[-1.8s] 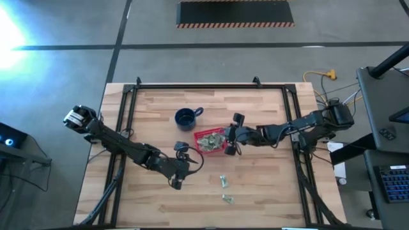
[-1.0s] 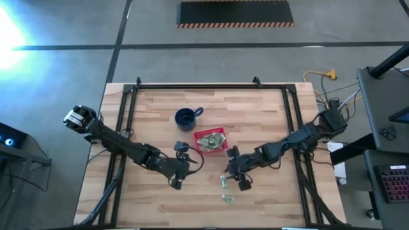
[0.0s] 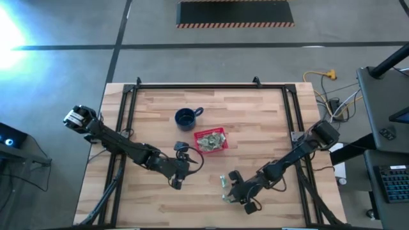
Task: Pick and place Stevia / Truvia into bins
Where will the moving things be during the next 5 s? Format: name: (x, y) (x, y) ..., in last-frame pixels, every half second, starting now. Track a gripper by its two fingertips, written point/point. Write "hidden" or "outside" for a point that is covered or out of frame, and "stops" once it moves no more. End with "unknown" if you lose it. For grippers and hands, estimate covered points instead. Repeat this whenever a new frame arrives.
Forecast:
green sweetener packet: (224, 181) (224, 181) (224, 181) (224, 181) (224, 181) (224, 181) (225, 181) (225, 181) (226, 180) (219, 160) (215, 137)
robot's right gripper: (230, 201)/(228, 196) (231, 199)/(230, 196) (232, 197)/(231, 196) (227, 194)/(227, 194) (225, 192)/(225, 191) (225, 187)/(223, 180) (226, 186)/(224, 177) (226, 184)/(225, 178) (225, 182)/(225, 181) (218, 162)/(218, 161) (215, 137)/(215, 136)

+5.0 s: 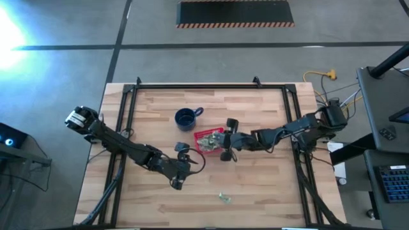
green sweetener packet: (224, 198) (224, 198) (224, 198) (224, 198) (224, 196) (224, 195) (221, 182) (215, 150) (212, 142) stops
robot's right gripper: (215, 137)/(215, 136) (216, 144)/(216, 138) (229, 187)/(226, 181) (224, 198)/(220, 191) (224, 198)/(221, 190) (224, 195)/(223, 193) (221, 185)/(221, 185) (217, 147)/(217, 147) (209, 135)/(209, 135) (208, 136)/(209, 134) (212, 140)/(212, 133)

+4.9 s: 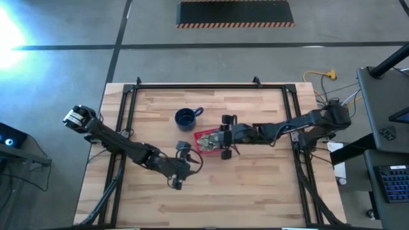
robot's left gripper: (200, 163)/(198, 170) (192, 134)/(193, 142) (178, 121)/(178, 129) (160, 120)/(161, 127) (152, 120)/(153, 127) (153, 121)/(154, 128) (154, 120)/(155, 127) (156, 123)/(157, 130) (158, 124)/(159, 130) (160, 126)/(161, 132) (161, 137)/(161, 144)
robot's right gripper: (210, 139)/(210, 133) (224, 136)/(224, 130) (230, 136)/(230, 130) (247, 136)/(247, 129) (263, 141)/(261, 135) (267, 137)/(266, 131) (262, 136)/(262, 130) (259, 139)/(258, 133) (258, 139)/(258, 134) (258, 133)/(258, 129) (258, 134)/(258, 128)

